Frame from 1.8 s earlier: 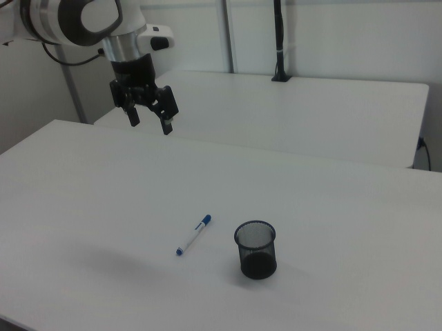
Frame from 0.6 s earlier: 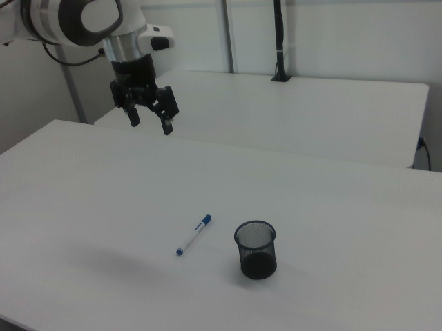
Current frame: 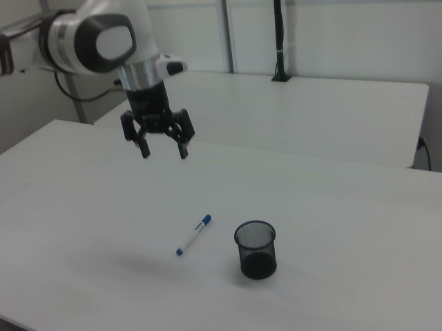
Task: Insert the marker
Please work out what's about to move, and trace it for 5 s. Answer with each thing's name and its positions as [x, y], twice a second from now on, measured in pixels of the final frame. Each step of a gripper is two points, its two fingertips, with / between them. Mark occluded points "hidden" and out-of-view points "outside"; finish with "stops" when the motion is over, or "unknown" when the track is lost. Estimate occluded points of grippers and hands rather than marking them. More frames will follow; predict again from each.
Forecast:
blue and white marker: [194, 234] [194, 234] [194, 235] [195, 235] [199, 231] [215, 208] [231, 185] [239, 194] [247, 202] stops
gripper: [184, 156]/[149, 155] [198, 196]/[167, 194] [214, 220]/[189, 215] [212, 224]/[201, 221] [210, 226]/[205, 224] [223, 184]/[218, 183] [245, 163]/[239, 163] [261, 180]/[254, 179] stops

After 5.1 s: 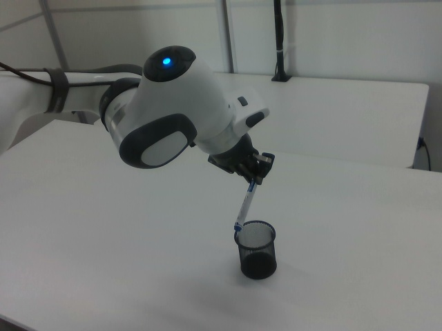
blue and white marker: [247, 202] [247, 202] [247, 203] [248, 204] [251, 204] [257, 201] [255, 208] [253, 214] [253, 223] [254, 233] [254, 241]
gripper: [261, 181]/[254, 180] [261, 181]/[254, 180] [261, 181]/[254, 180] [259, 184]/[252, 183] [266, 185]/[259, 184] [271, 178]/[265, 177] [267, 197]/[261, 196] [262, 193]/[257, 193] [269, 200]/[261, 199] [280, 194]/[255, 190] [259, 165]/[225, 155]

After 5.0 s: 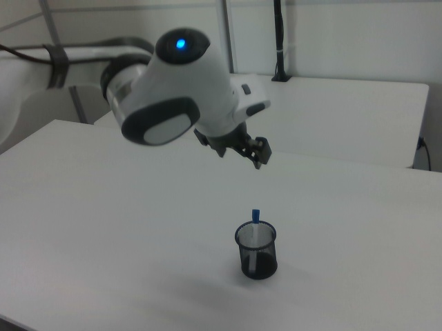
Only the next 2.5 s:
gripper: [260, 166]/[227, 156] [224, 154]/[187, 137] [188, 135]/[154, 122] [173, 131]/[143, 126] [180, 136]/[150, 131] [175, 136]/[146, 129]

